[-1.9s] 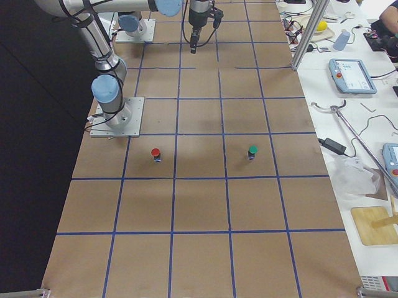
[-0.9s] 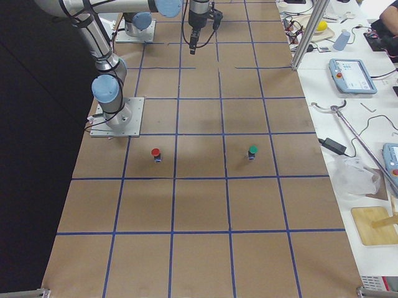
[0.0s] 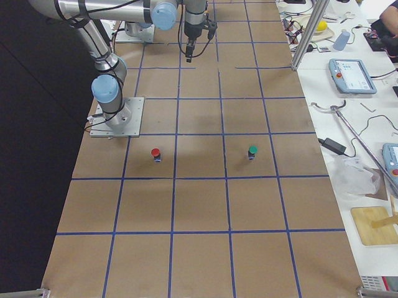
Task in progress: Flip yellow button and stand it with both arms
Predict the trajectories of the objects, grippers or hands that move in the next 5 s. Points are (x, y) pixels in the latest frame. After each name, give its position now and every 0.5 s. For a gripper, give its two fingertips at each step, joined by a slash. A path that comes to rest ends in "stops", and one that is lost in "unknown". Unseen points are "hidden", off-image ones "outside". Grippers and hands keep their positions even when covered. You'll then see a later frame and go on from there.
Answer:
robot's left gripper: (209, 1)/(201, 4) (210, 5)/(202, 7) (209, 6)/(204, 7) (210, 4)/(206, 5) (208, 10)/(206, 10) (207, 11)/(206, 9) (209, 2)/outside outside outside stops
robot's right gripper: (193, 50)/(189, 62) (193, 50)/(189, 62) (193, 50)/(189, 62) (193, 48)/(189, 60) (186, 43)/(182, 55) (187, 46)/(182, 58) (202, 36)/(192, 50) (214, 15)/(200, 29) (221, 3)/(204, 15) outside/(201, 3) outside

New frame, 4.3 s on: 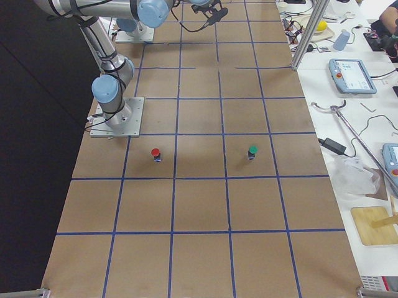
yellow push button: hidden hidden hidden hidden hidden hidden hidden (205, 21) (205, 40) (205, 73) (206, 107)
robot's right gripper: outside/(203, 8) outside outside outside outside outside outside outside/(216, 2) (222, 29)/(215, 36) (215, 66)/(212, 73) (210, 100)/(210, 107)

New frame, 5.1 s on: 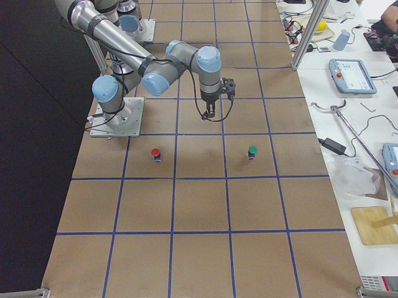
yellow push button: (206, 116) (205, 138) (205, 146) (204, 151) stops
robot's right gripper: (210, 109)/(211, 116) (209, 130)/(211, 136) (206, 143)/(210, 149) (205, 144)/(209, 150) (204, 145)/(208, 151) (203, 146)/(207, 152) (200, 142)/(208, 155) (202, 129)/(207, 144) (208, 106)/(210, 122) (208, 69)/(207, 85) (198, 43)/(197, 57)

